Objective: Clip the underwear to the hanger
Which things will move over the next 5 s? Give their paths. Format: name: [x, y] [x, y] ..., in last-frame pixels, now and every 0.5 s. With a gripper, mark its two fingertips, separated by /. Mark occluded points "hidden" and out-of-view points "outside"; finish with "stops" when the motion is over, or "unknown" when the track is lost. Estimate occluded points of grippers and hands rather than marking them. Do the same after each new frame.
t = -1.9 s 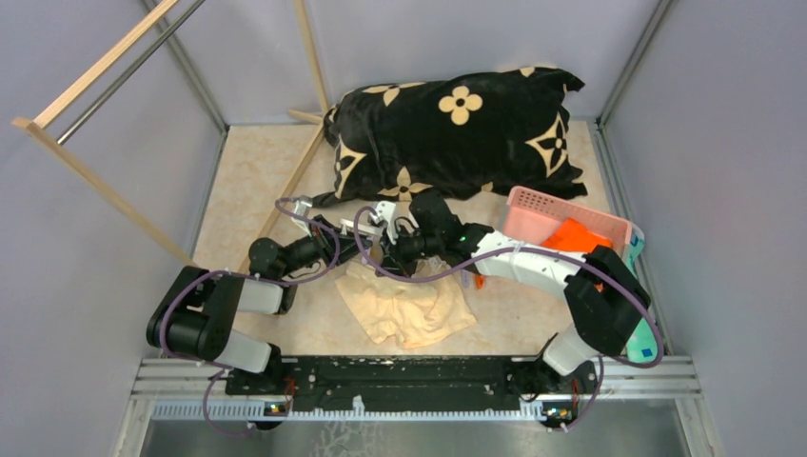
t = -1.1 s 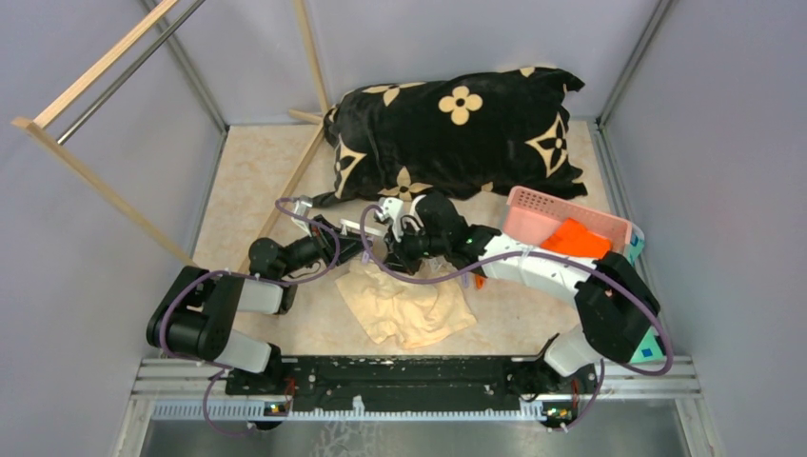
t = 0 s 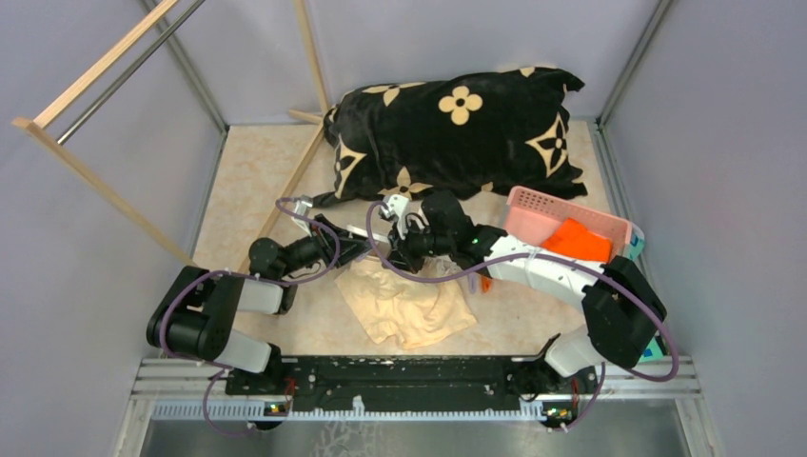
white clip hanger: [419, 249] [421, 249] [422, 250] [421, 256] [420, 264] [420, 266] stops
robot's left gripper: [371, 238]/[372, 243] [370, 237]/[373, 245] [365, 239]/[370, 250] [353, 241]/[363, 251] [356, 257]/[365, 264] [360, 271]/[369, 278] [365, 277]/[374, 281] [353, 263]/[363, 268] stops
robot's right gripper: [383, 263]/[384, 263] [385, 266]/[386, 266] [395, 278]/[395, 277] [395, 275]/[395, 274] [395, 277]/[395, 276] [396, 280]/[397, 279] [400, 285]/[405, 278] [384, 264]/[395, 246] [388, 281]/[400, 261] [388, 282]/[395, 267] [393, 277]/[395, 272]

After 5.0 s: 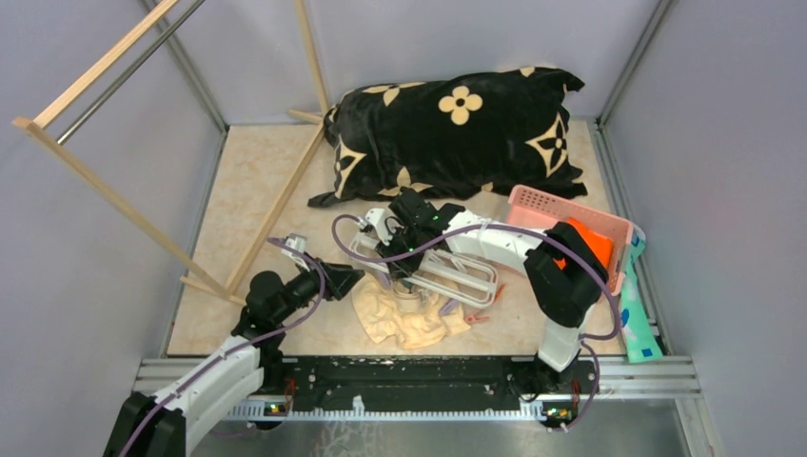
robot's left gripper: [353, 267]/[364, 272] [358, 265]/[366, 272] [365, 269]/[370, 276] [364, 266]/[371, 278] [369, 272]/[374, 282] [370, 252]/[380, 273] [381, 247]/[388, 269] [386, 256]/[389, 268] [387, 261]/[389, 268] [381, 265]/[384, 270] [376, 262]/[380, 264]
robot's right gripper: [393, 277]/[395, 272] [397, 266]/[399, 261] [398, 266]/[399, 260] [401, 273]/[401, 267] [401, 272]/[401, 266] [404, 276]/[404, 270] [404, 278]/[404, 272] [405, 279]/[405, 273] [403, 275]/[403, 270] [395, 275]/[398, 256] [401, 275]/[409, 251]

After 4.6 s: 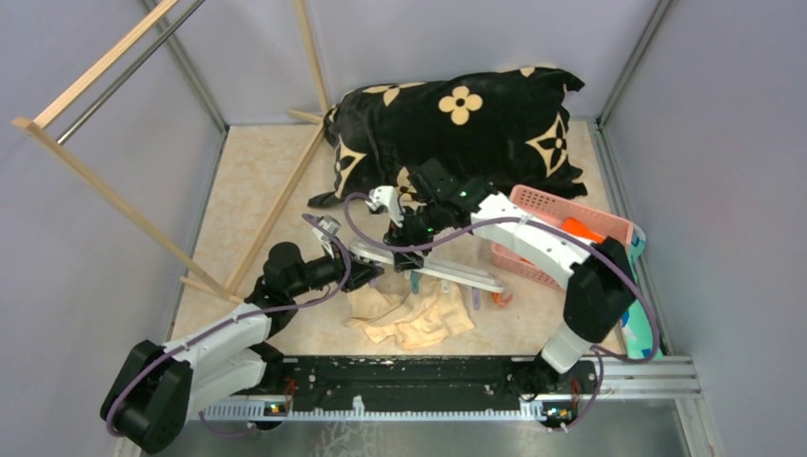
robot's left gripper: [380, 266]/[383, 270] [376, 261]/[380, 264] [371, 266]/[375, 268] [363, 264]/[368, 266] [363, 264]/[367, 267] [362, 263]/[366, 266] [363, 259]/[367, 262] [364, 254]/[368, 257] [370, 261]/[372, 264] [373, 265]/[375, 269] [374, 265]/[376, 270]
robot's right gripper: [396, 269]/[400, 248] [390, 296]/[393, 272] [378, 321]/[377, 297] [371, 324]/[368, 303] [371, 323]/[369, 308] [371, 321]/[370, 311] [374, 316]/[374, 315] [373, 302]/[373, 301] [375, 297]/[376, 296] stops

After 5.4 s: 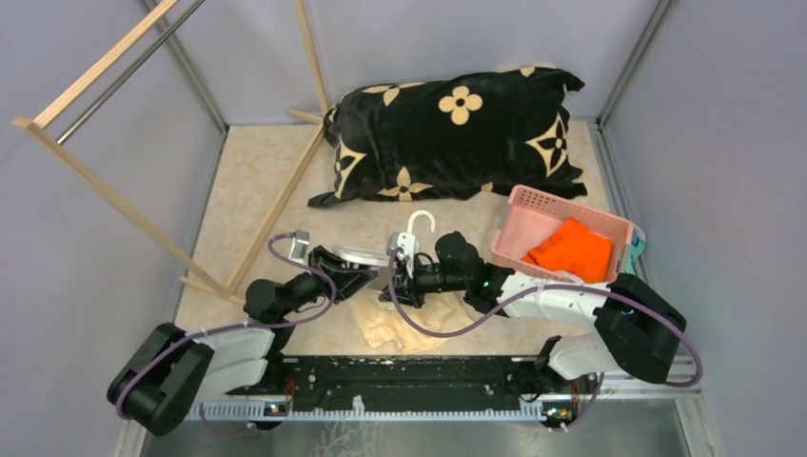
robot's right gripper: [379, 296]/[379, 295] [380, 295]/[380, 294] [381, 296]/[382, 295] [378, 300]/[378, 299] [380, 305]/[380, 304] [377, 302]/[377, 301] [379, 301]/[379, 301] [379, 296]/[379, 295] [379, 303]/[379, 302] [382, 306]/[382, 306] [390, 311]/[394, 295]

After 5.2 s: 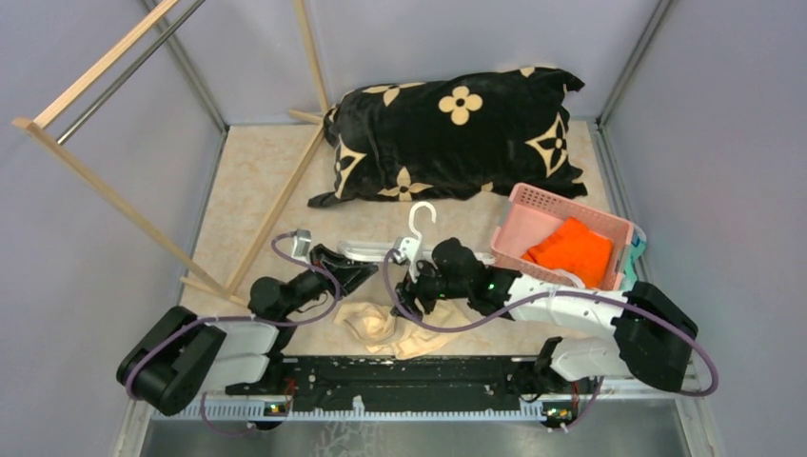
cream underwear: [401, 327] [407, 323] [416, 318] [416, 318] [416, 318] [416, 318] [416, 318] [416, 318] [406, 321] [397, 325] [401, 326]
white clip hanger: [415, 254] [409, 250] [406, 249] [406, 249] [406, 249] [406, 249] [406, 249] [406, 249] [408, 253] [414, 257] [430, 260]
robot's left gripper: [375, 261]/[377, 265] [357, 244]/[360, 248] [356, 245]/[360, 248] [356, 245]/[360, 248] [356, 245]/[360, 248] [356, 245]/[360, 248] [356, 244]/[360, 248] [356, 245]/[360, 248] [365, 252]/[367, 256] [370, 259]/[372, 264] [378, 272]/[381, 275]
robot's right gripper: [390, 312]/[398, 293] [366, 340]/[373, 311] [355, 339]/[362, 311] [364, 342]/[369, 322] [374, 328]/[374, 327] [369, 331]/[374, 316] [365, 329]/[372, 311] [369, 318]/[369, 317] [368, 307]/[368, 306] [364, 298]/[364, 298] [402, 312]/[403, 311]

